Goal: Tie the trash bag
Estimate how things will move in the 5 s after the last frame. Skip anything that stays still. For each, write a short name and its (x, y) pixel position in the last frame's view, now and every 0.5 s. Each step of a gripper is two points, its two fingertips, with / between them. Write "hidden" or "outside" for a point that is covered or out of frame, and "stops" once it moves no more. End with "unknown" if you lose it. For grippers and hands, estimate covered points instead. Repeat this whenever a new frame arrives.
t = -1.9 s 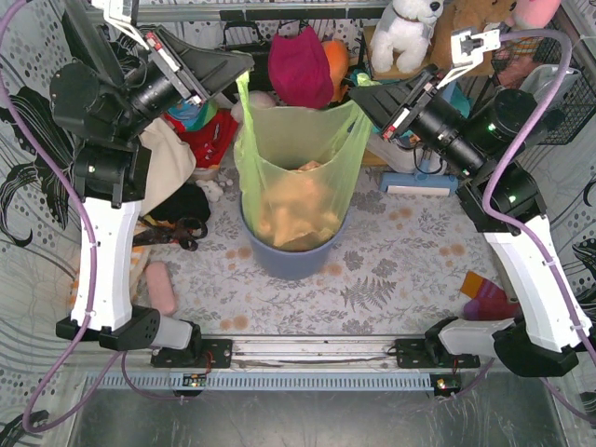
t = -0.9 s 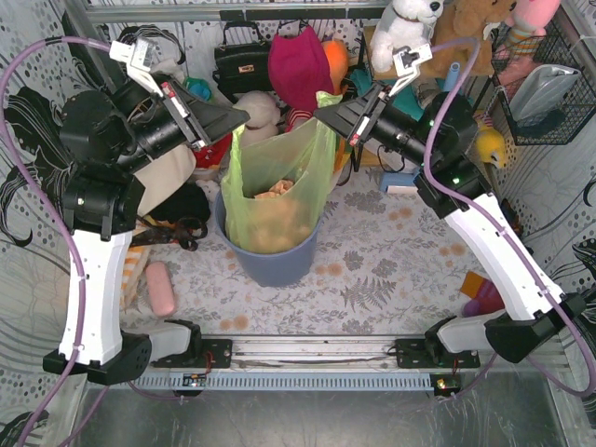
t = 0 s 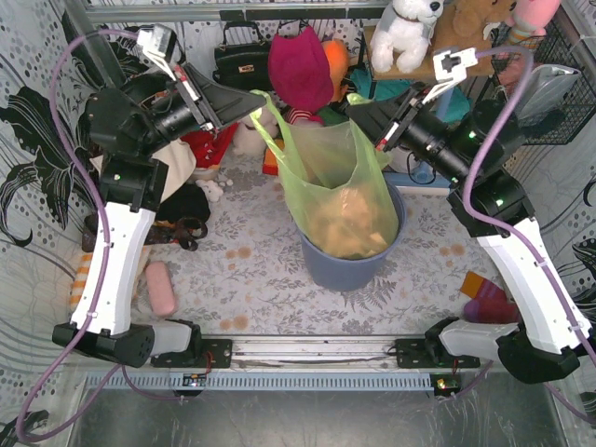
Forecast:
green trash bag: (337, 186) (301, 182) (278, 182) (288, 177) (288, 183) (300, 183) (311, 183) (311, 182) (310, 181) stops
blue trash bin: (349, 233) (295, 232) (264, 232) (280, 231) (283, 230) (297, 229) (311, 227) (312, 227) (313, 226) (309, 222) (310, 222)
robot's left gripper: (262, 96)/(262, 96) (251, 75)/(251, 75) (257, 95)/(257, 95) (250, 79)/(250, 79) (257, 75)/(257, 75) (256, 84)/(256, 84) (262, 94)/(262, 94) (268, 123)/(269, 124) (287, 99)/(279, 103) (277, 112)/(271, 118) (274, 88)/(266, 96)
robot's right gripper: (350, 106)/(350, 106) (355, 90)/(355, 90) (340, 101)/(340, 101) (345, 77)/(345, 77) (346, 85)/(346, 85) (347, 86)/(347, 86) (339, 107)/(347, 103) (321, 123)/(330, 118) (318, 94)/(324, 88) (324, 112)/(329, 105) (329, 83)/(333, 76)

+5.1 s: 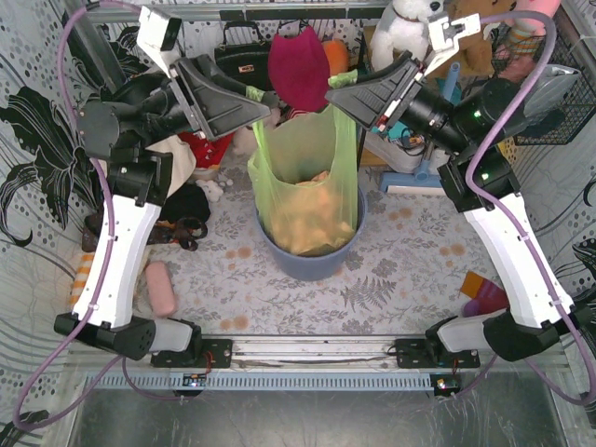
green trash bag: (306, 179) (305, 180) (304, 181) (304, 181) (304, 181) (304, 181) (306, 185) (307, 186) stops
robot's left gripper: (273, 98)/(266, 106) (265, 116)/(269, 117) (244, 129)/(248, 137) (275, 164)/(272, 174) (325, 178)/(332, 191) (306, 140)/(326, 164) (309, 122)/(336, 150) (321, 105)/(349, 135) (342, 110)/(352, 124) (350, 129)/(350, 131) (347, 132)/(348, 134)
robot's right gripper: (330, 91)/(334, 84) (329, 116)/(337, 113) (344, 106)/(355, 100) (335, 97)/(345, 93) (339, 99)/(339, 99) (338, 98)/(338, 98) (348, 113)/(348, 113) (346, 116)/(346, 116) (346, 118)/(346, 118) (354, 110)/(365, 98) (331, 116)/(341, 101)

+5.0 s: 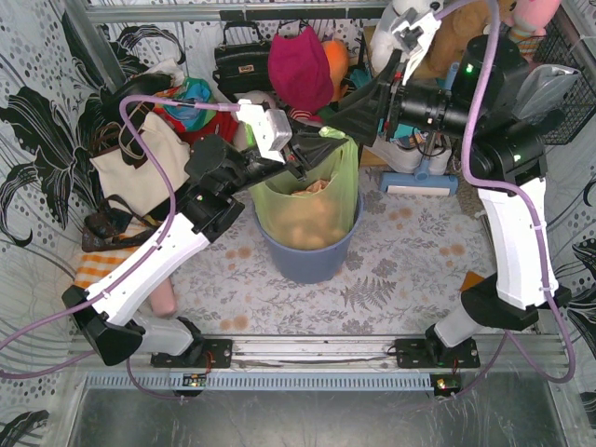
robot's left gripper: (347, 132)/(348, 134) (347, 132)/(348, 134) (347, 133)/(348, 135) (348, 133)/(349, 135) (346, 132)/(350, 141) (340, 138)/(348, 156) (328, 106)/(344, 133) (344, 112)/(345, 114) (346, 111)/(346, 111) (347, 115)/(347, 115) (336, 110)/(347, 130)
robot's right gripper: (330, 118)/(340, 103) (333, 126)/(342, 114) (338, 129)/(344, 125) (340, 127)/(342, 126) (345, 107)/(345, 107) (347, 88)/(347, 88) (365, 92)/(365, 92) (365, 93)/(365, 93) (356, 102)/(365, 94) (347, 107)/(349, 103) (350, 102)/(350, 102)

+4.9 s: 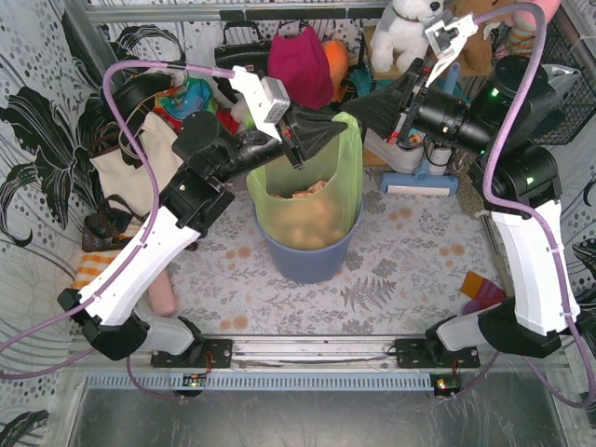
green trash bag: (306, 186) (307, 185) (308, 184) (308, 183) (306, 189) (303, 197) stops
robot's left gripper: (342, 115)/(345, 122) (338, 102)/(356, 130) (343, 99)/(355, 116) (343, 97)/(355, 112) (352, 119)/(352, 119) (340, 154)/(340, 154) (331, 170)/(331, 170) (330, 170)/(330, 170) (327, 163)/(327, 163) (321, 146)/(321, 146) (313, 144)/(313, 144)
robot's right gripper: (349, 104)/(349, 104) (355, 99)/(355, 99) (356, 102)/(356, 102) (356, 102)/(356, 102) (355, 102)/(355, 102) (317, 94)/(325, 83) (279, 117)/(289, 98) (278, 113)/(282, 107) (279, 102)/(279, 102) (300, 104)/(300, 104) (332, 135)/(332, 135)

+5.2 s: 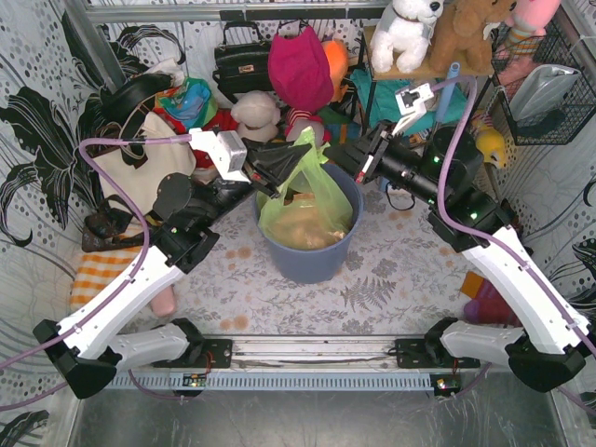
robot's left gripper: (310, 142)/(310, 142) (308, 141)/(308, 141) (306, 140)/(306, 140) (307, 140)/(307, 140) (308, 143)/(308, 143) (309, 145)/(309, 145) (311, 149)/(311, 149) (306, 151)/(306, 151) (263, 133)/(283, 151) (258, 136)/(277, 146) (282, 145)/(292, 157)
robot's right gripper: (326, 149)/(326, 149) (320, 171)/(320, 171) (303, 192)/(303, 192) (294, 196)/(294, 196) (292, 194)/(292, 194) (297, 188)/(297, 188) (303, 180)/(303, 180) (321, 169)/(321, 169) stops

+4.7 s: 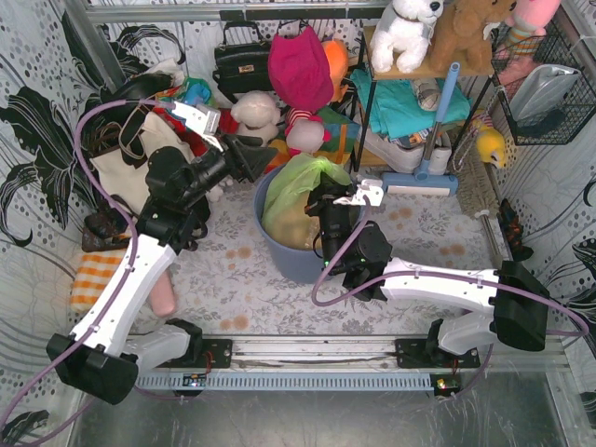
robot's left gripper: (263, 139)/(278, 149) (287, 149)/(295, 160) (292, 155)/(295, 160) (291, 165)/(291, 165) (285, 181)/(285, 181) (271, 154)/(283, 164) (287, 161)/(296, 171) (291, 176)/(291, 176) (290, 201)/(290, 201) (290, 213)/(290, 213) (283, 207)/(287, 214)
robot's right gripper: (319, 169)/(319, 169) (319, 169)/(319, 169) (318, 168)/(318, 168) (318, 166)/(318, 166) (306, 161)/(306, 161) (306, 161)/(306, 161) (306, 162)/(306, 162) (306, 163)/(306, 163) (305, 160)/(305, 160) (302, 157)/(302, 157) (286, 162)/(286, 162)

